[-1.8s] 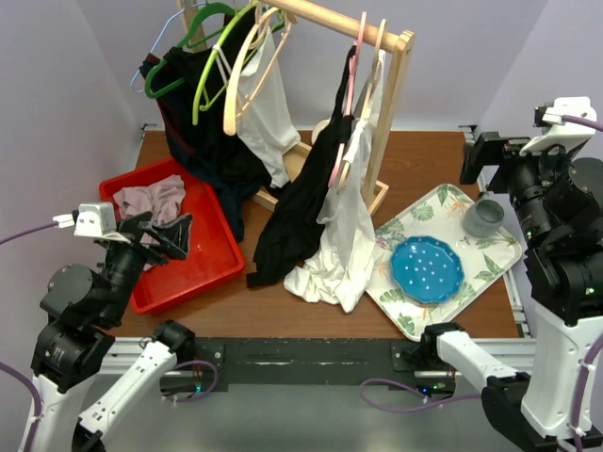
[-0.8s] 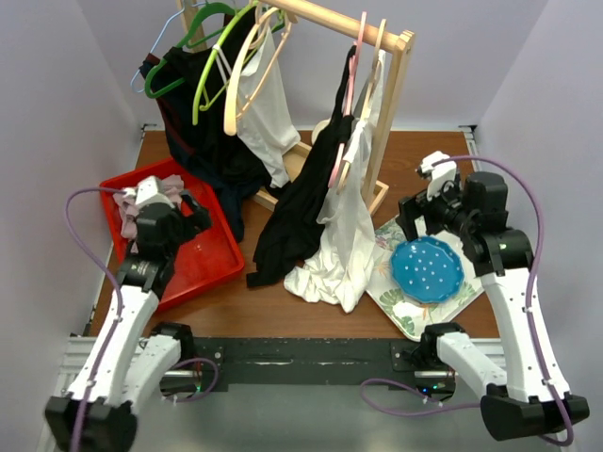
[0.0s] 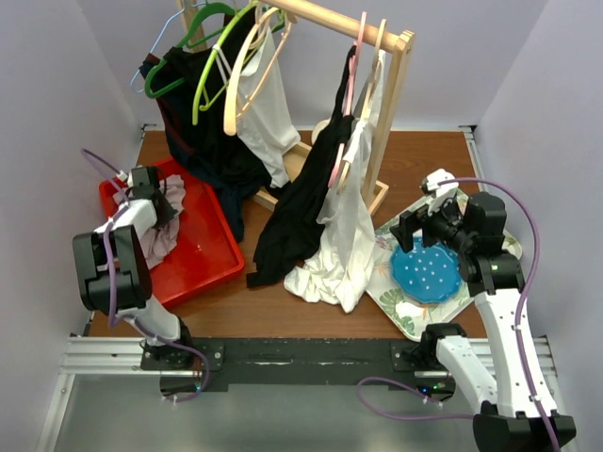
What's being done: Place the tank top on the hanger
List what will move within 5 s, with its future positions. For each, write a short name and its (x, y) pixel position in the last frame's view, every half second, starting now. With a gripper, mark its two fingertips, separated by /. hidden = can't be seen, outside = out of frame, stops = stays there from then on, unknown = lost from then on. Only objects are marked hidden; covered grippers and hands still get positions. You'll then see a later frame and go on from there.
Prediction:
pink tank top: (151, 217) (177, 198) (218, 198) (272, 233) (278, 281) (291, 292) (297, 297) (297, 297) (297, 297) (297, 297) (303, 297)
robot's left gripper: (165, 220)/(165, 220) (131, 132)/(131, 132) (186, 84)/(186, 84) (253, 120)/(253, 120) (324, 243)/(324, 243) (305, 261)/(321, 275) (246, 273)/(269, 274) (225, 269)/(249, 264) (180, 235)/(205, 228) (178, 234)/(206, 229) (178, 238)/(205, 234)
robot's right gripper: (391, 228)/(421, 209) (402, 213)/(436, 190) (408, 223)/(440, 195) (397, 248)/(419, 212) (390, 276)/(399, 238) (390, 282)/(393, 242) (373, 318)/(360, 283) (342, 330)/(324, 304) (257, 334)/(244, 309) (238, 327)/(231, 314) (251, 310)/(251, 310)

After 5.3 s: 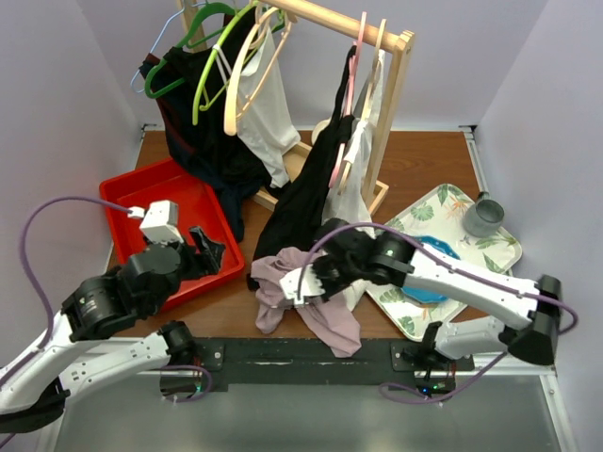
pink tank top: (306, 298) (317, 299) stops
beige hanger: (254, 62) (254, 62) (254, 62) (254, 62) (254, 62) (254, 62) (261, 56) (272, 50) (281, 50) (294, 65) (281, 120)
robot's left gripper: (196, 247)/(223, 245) (247, 267)/(271, 272) (261, 270)/(284, 280) (216, 135)/(254, 142) (211, 79)/(240, 81) (241, 87)/(254, 88) (249, 78)/(255, 79) (269, 72)/(274, 72) (276, 72)/(281, 73) (288, 87)/(292, 88) (273, 149)/(277, 150)
robot's right gripper: (315, 282)/(315, 282) (373, 279)/(373, 279) (383, 289)/(384, 263) (375, 267)/(386, 241) stops

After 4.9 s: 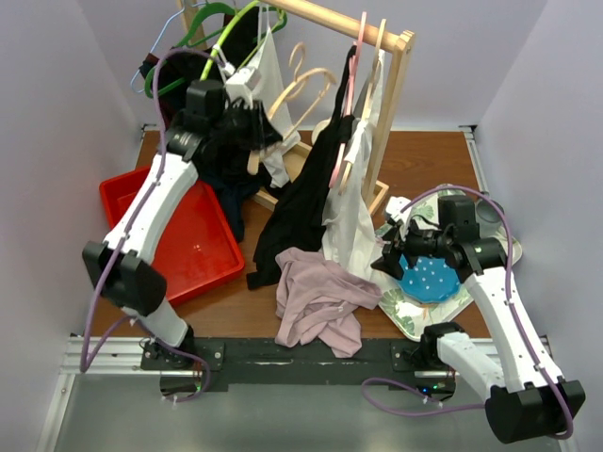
beige hanger: (289, 110) (245, 165) (223, 144) (275, 140) (328, 153) (352, 190) (362, 230) (372, 256) (387, 274) (387, 277) (386, 279)
robot's left gripper: (277, 136)/(281, 137) (230, 208)/(235, 211) (196, 205)/(202, 210) (227, 207)/(230, 214) (271, 200)/(273, 206) (286, 220)/(286, 227) (304, 254)/(304, 260) (310, 268)/(310, 276) (266, 280)/(282, 295) (275, 322)/(288, 330) (286, 320)/(288, 321)
robot's right gripper: (371, 265)/(382, 239) (374, 284)/(378, 254) (385, 264)/(386, 227) (401, 239)/(411, 186) (410, 242)/(427, 187) (410, 242)/(428, 185) (393, 238)/(403, 198) (377, 256)/(377, 252) (396, 274)/(396, 270) (396, 274)/(396, 271) (391, 278)/(391, 274)

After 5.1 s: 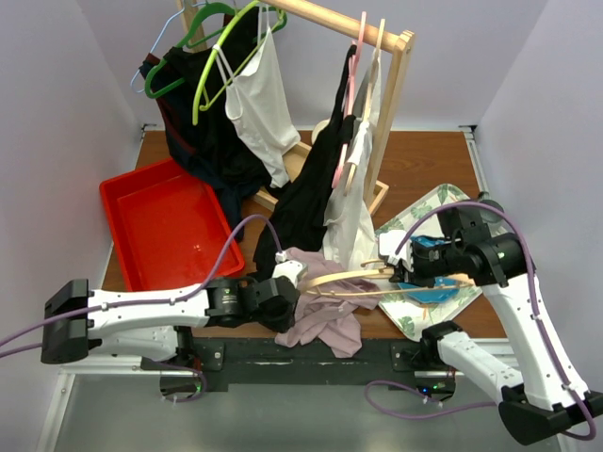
beige hanger: (385, 280) (384, 282) (373, 287) (372, 285) (351, 282) (335, 283) (333, 290) (331, 292) (322, 294) (316, 283) (322, 269)
robot's left gripper: (286, 319)/(292, 322) (283, 323)/(287, 325) (277, 307)/(277, 307) (284, 302)/(284, 302) (289, 278)/(289, 278) (290, 256)/(312, 267) (280, 258)/(287, 295) (309, 286)/(310, 299) (297, 302)/(297, 306) (294, 294)/(296, 297) (305, 282)/(307, 285)
robot's right gripper: (390, 278)/(390, 274) (388, 279)/(388, 276) (378, 286)/(377, 282) (373, 282)/(373, 279) (353, 280)/(353, 277) (338, 280)/(338, 277) (343, 288)/(342, 285) (344, 286)/(343, 282) (349, 288)/(344, 255) (379, 293)/(377, 255) (366, 324)/(355, 298)

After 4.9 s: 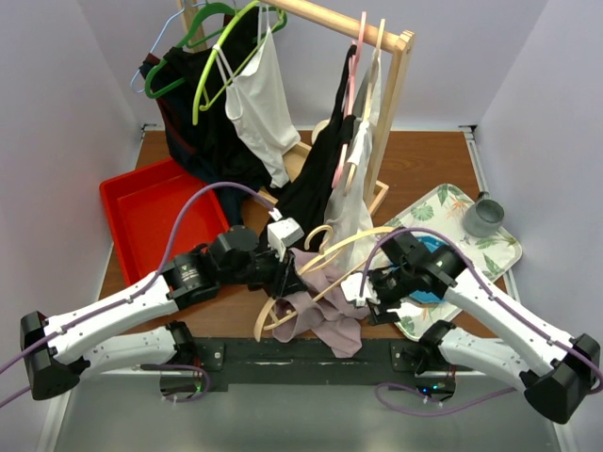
pink tank top: (320, 301) (320, 301) (321, 300) (322, 298) (329, 287) (332, 280) (334, 279) (334, 278) (334, 279) (336, 284) (335, 297)
beige hanger: (321, 269) (328, 264) (324, 259) (314, 252) (307, 251) (307, 253) (311, 253) (309, 252) (303, 255) (311, 261) (326, 273)
robot's left gripper: (304, 283)/(307, 286) (311, 278)/(314, 281) (310, 276)/(313, 278) (289, 274)/(291, 277) (277, 272)/(279, 276) (273, 271)/(275, 276) (277, 269)/(279, 273) (275, 268)/(276, 273) (274, 265)/(276, 270) (288, 267)/(289, 272) (296, 274)/(297, 278)
robot's right gripper: (368, 324)/(357, 298) (365, 325)/(354, 291) (359, 302)/(359, 302) (385, 273)/(385, 273) (404, 229)/(404, 229) (411, 218)/(412, 218) (414, 216)/(414, 216) (414, 214)/(415, 214) (415, 218)/(416, 218) (398, 230)/(398, 230) (395, 251)/(408, 210)

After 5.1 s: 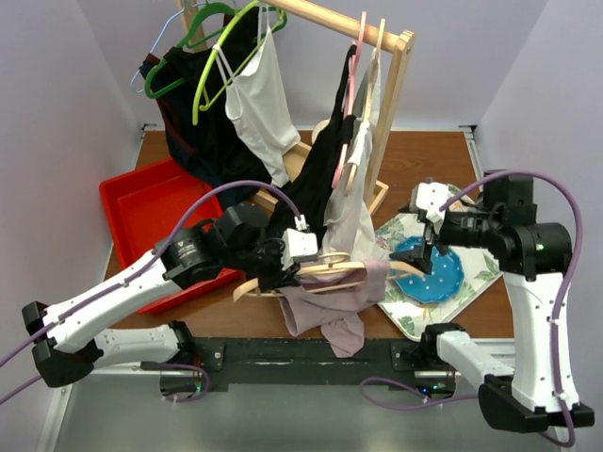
pink tank top: (334, 300) (341, 305) (339, 302) (326, 291) (297, 269) (268, 240) (267, 240) (266, 239) (265, 241) (264, 251) (266, 252)
beige hanger: (330, 276) (346, 282) (344, 279) (327, 265) (291, 235) (255, 201) (253, 199) (251, 198) (250, 200) (247, 219) (252, 221)
robot's left gripper: (300, 277)/(301, 282) (319, 282)/(319, 286) (319, 279)/(319, 285) (253, 225)/(273, 259) (262, 219)/(280, 247) (280, 225)/(292, 233) (292, 240)/(311, 234) (297, 239)/(310, 230) (307, 229)/(307, 229) (291, 243)/(291, 243) (297, 264)/(297, 264)
robot's right gripper: (389, 254)/(397, 211) (371, 274)/(366, 237) (355, 260)/(355, 260) (332, 231)/(332, 230) (291, 198)/(291, 197) (261, 159)/(261, 159) (251, 159)/(251, 159) (249, 159)/(249, 158) (248, 161)/(249, 161) (242, 164)/(254, 152) (297, 144)/(315, 117)

